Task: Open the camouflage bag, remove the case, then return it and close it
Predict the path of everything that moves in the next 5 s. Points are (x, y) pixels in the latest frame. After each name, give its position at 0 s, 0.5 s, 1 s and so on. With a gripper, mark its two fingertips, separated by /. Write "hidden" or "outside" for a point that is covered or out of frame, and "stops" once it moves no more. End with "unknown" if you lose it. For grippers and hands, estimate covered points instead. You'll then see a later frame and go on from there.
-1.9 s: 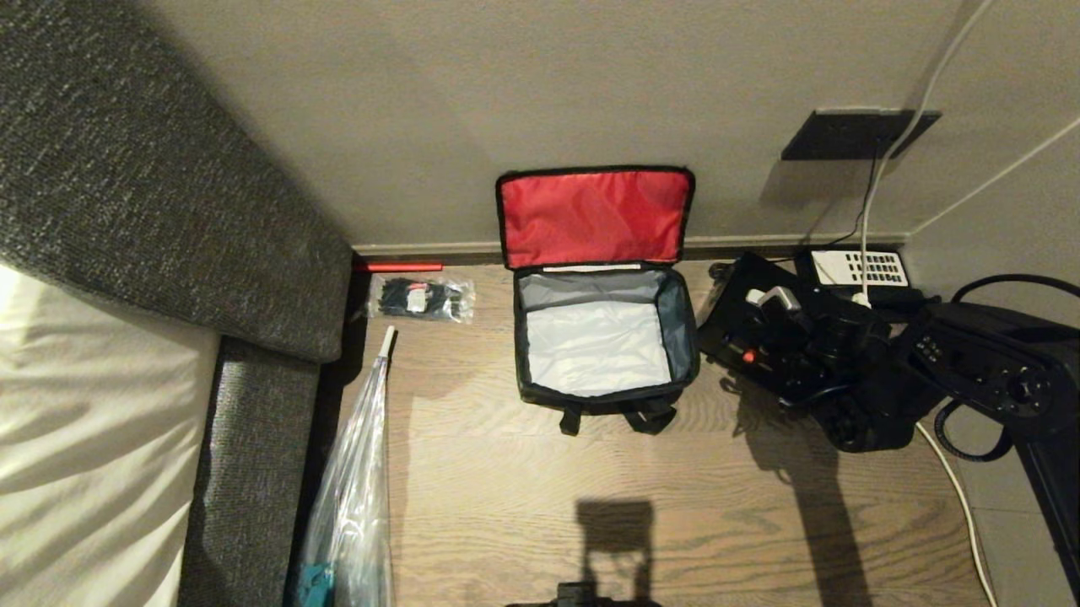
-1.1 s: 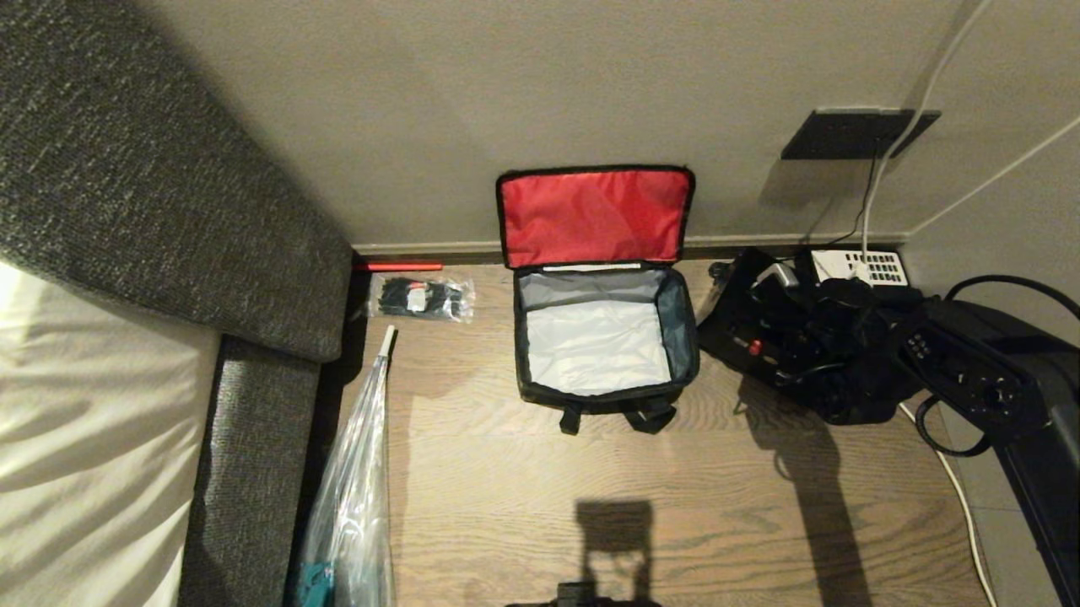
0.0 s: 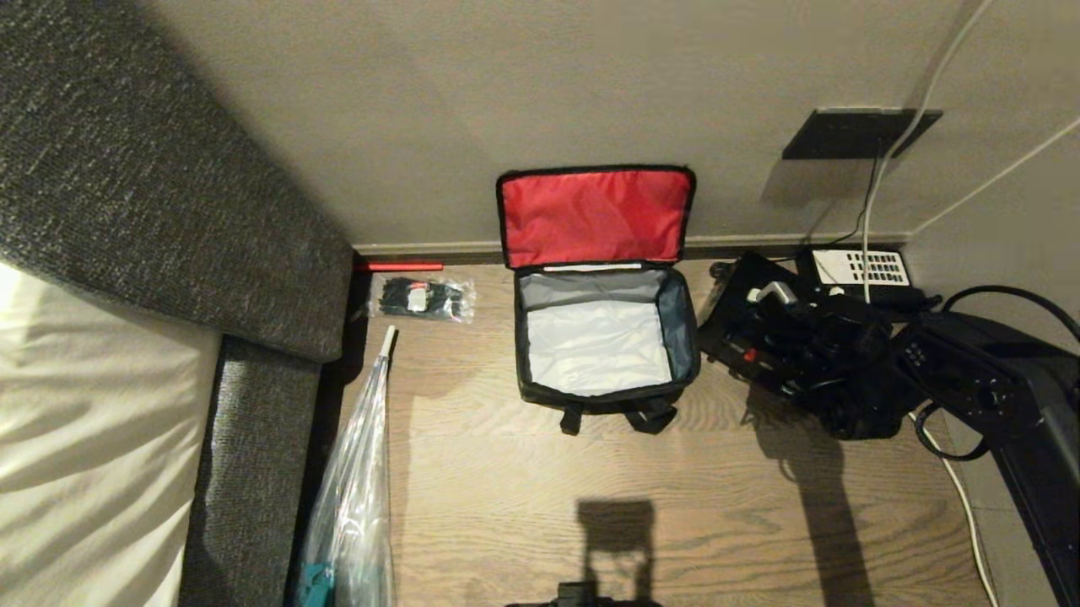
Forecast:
black case with handle: (781, 334) (786, 333) (798, 319) (810, 277) (787, 253) (743, 266) (700, 278) (632, 265) (616, 287) (601, 293) (597, 293)
robot's right gripper: (823, 307)/(841, 293) (818, 304)/(823, 299) (864, 259)/(869, 254) (910, 205)/(917, 197) (841, 185)/(847, 176) (763, 189)/(769, 179) (708, 203)/(713, 194) (654, 210)/(658, 201) (618, 232)/(622, 223) (608, 247)/(611, 239) (595, 243)/(598, 234)

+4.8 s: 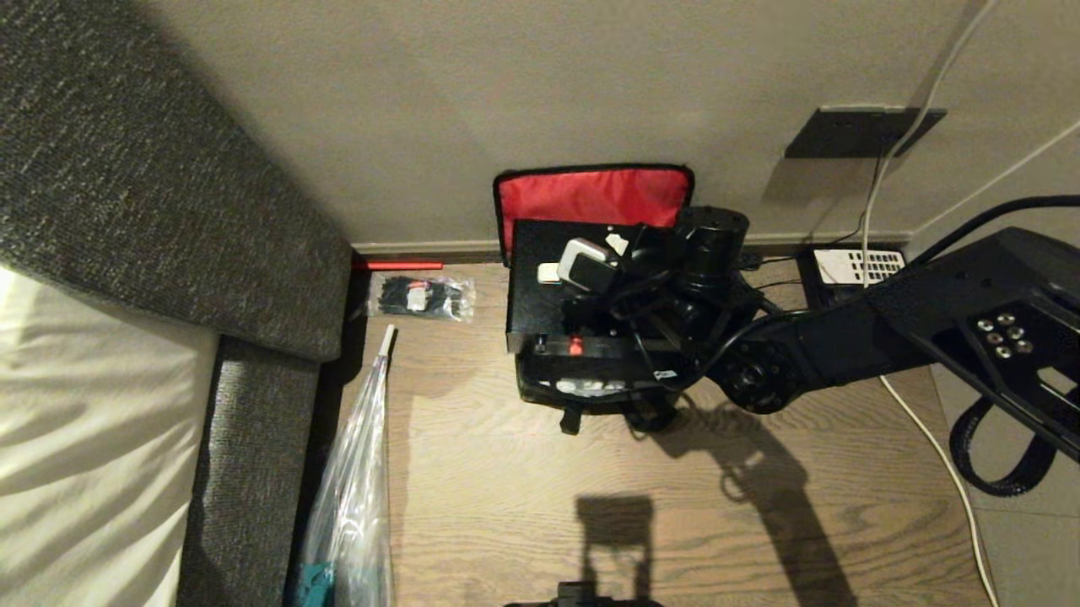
black case with handle: (596, 292) (600, 296) (604, 300) (608, 303) (613, 298) (617, 297) (620, 304) (617, 312) (612, 317) (595, 318) (587, 331)
robot's right gripper: (597, 242)/(600, 233) (592, 245)/(595, 237) (600, 253)/(604, 245) (610, 256)/(613, 248) (615, 248)/(619, 239) (619, 240)/(623, 231) (624, 255)/(627, 247) (615, 271)/(618, 263) (607, 281)/(609, 273) (583, 274)/(586, 266) (576, 289)/(579, 282)

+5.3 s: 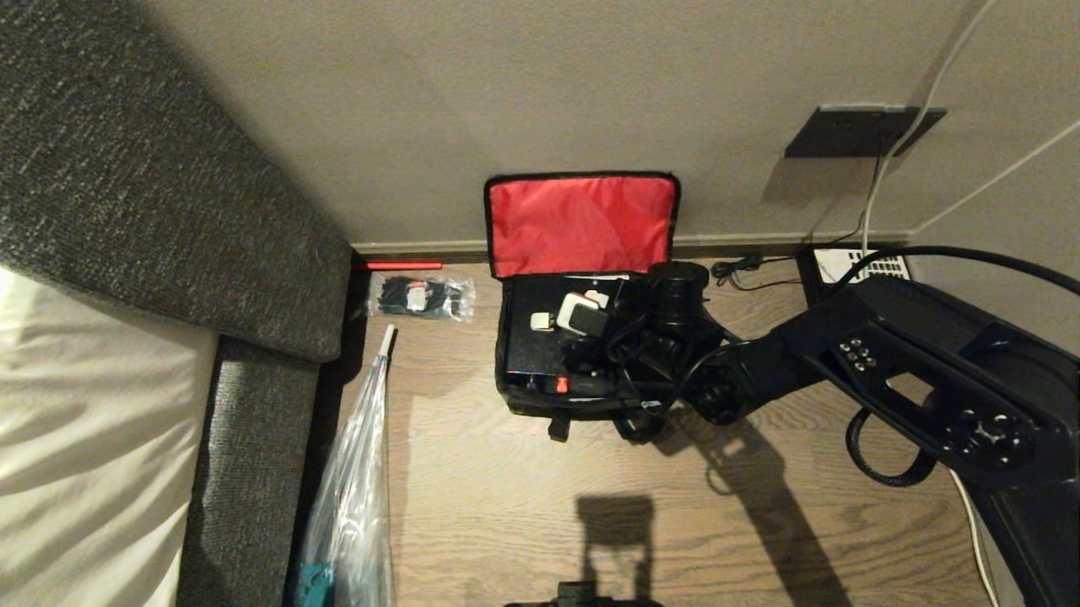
robot's right gripper: (576, 297)/(578, 290) (581, 313)/(583, 306) (575, 334)/(586, 302) (590, 346)/(605, 294) (649, 336)/(665, 296) (823, 376)/(824, 374) outside outside (989, 401)/(991, 401) (754, 239)/(755, 240) (702, 286)/(703, 287)

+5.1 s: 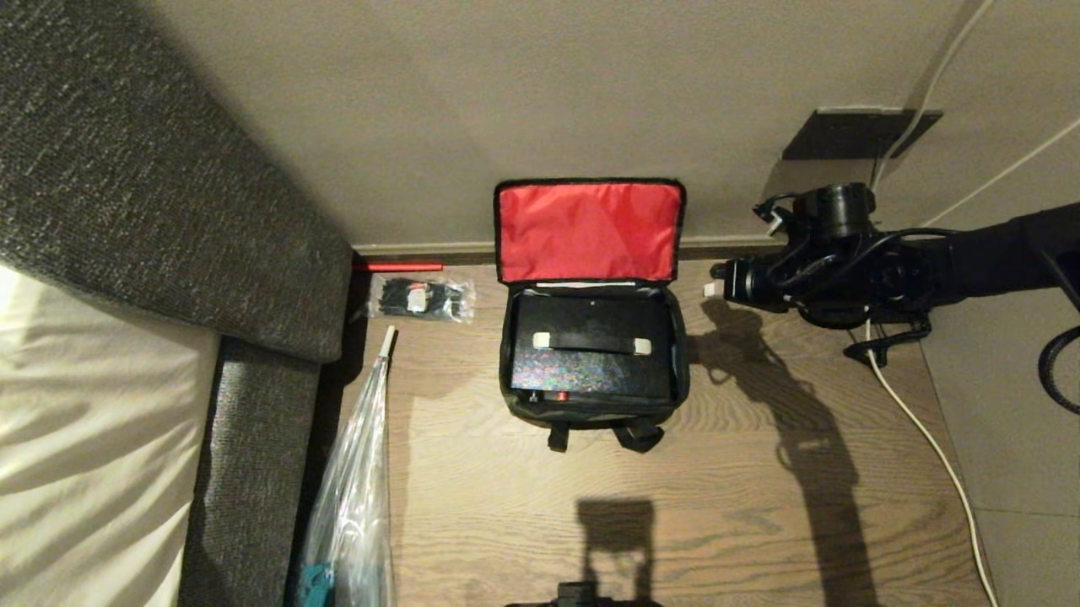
black case with handle: (591, 349) (591, 349) (591, 353) (593, 367) (594, 384) stops
camouflage bag with red lining: (592, 307) (592, 307) (593, 311) (595, 324) (596, 339) stops
robot's right gripper: (703, 292)/(704, 292) (710, 304)/(711, 304) (713, 306)/(715, 306) (714, 307)/(715, 308) (714, 305)/(715, 305) (700, 281)/(716, 286) (683, 252)/(711, 261) (666, 257)/(699, 266) (654, 245)/(685, 254) (657, 247)/(674, 250) (664, 251)/(665, 251)

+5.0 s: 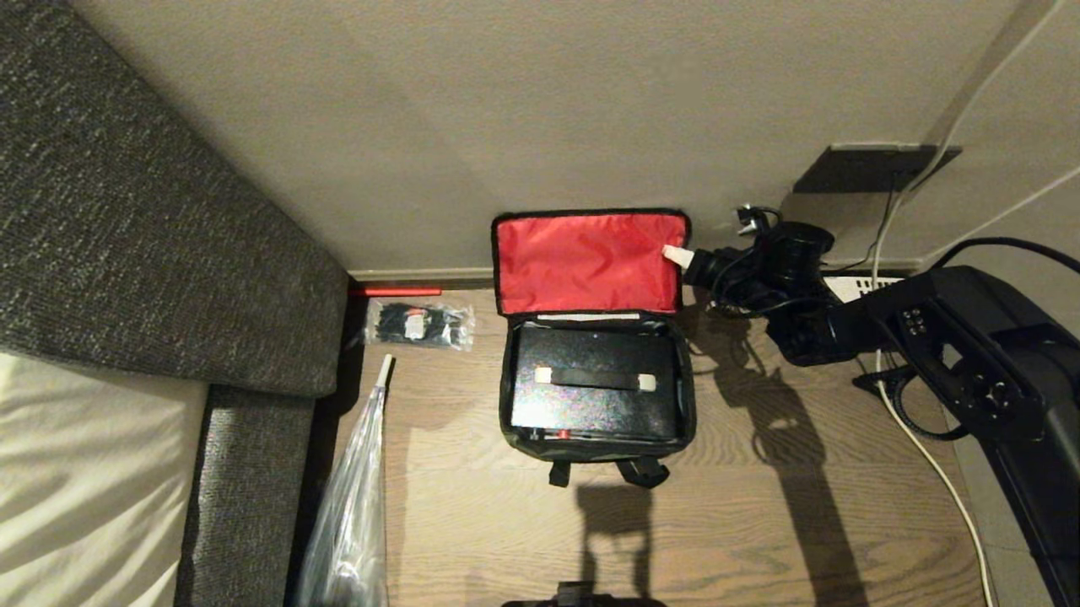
camouflage bag with red lining: (594, 339) (594, 343) (595, 352) (596, 373) (593, 385) stops
robot's right gripper: (664, 251)/(665, 251) (660, 263)/(661, 263) (663, 296)/(663, 295) (668, 330)/(673, 323) (673, 400)/(683, 373) (734, 404)/(736, 372) (804, 426)/(797, 415) (902, 478)/(902, 477) outside outside outside

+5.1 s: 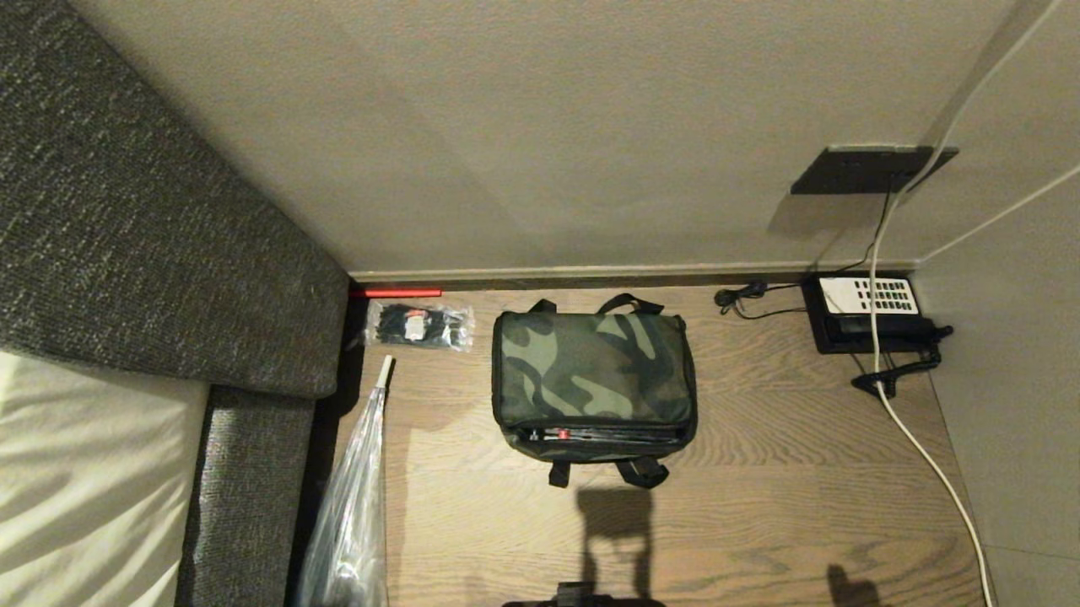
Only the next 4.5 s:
black case with handle: (594, 384) (594, 386) (593, 396) (591, 414) (590, 435) (589, 456) (588, 478) (587, 501) (587, 518) (587, 518)
camouflage bag with red lining: (594, 386) (594, 388) (593, 400) (591, 420) (590, 442) (589, 465) (588, 488) (589, 513) (589, 531) (589, 531)

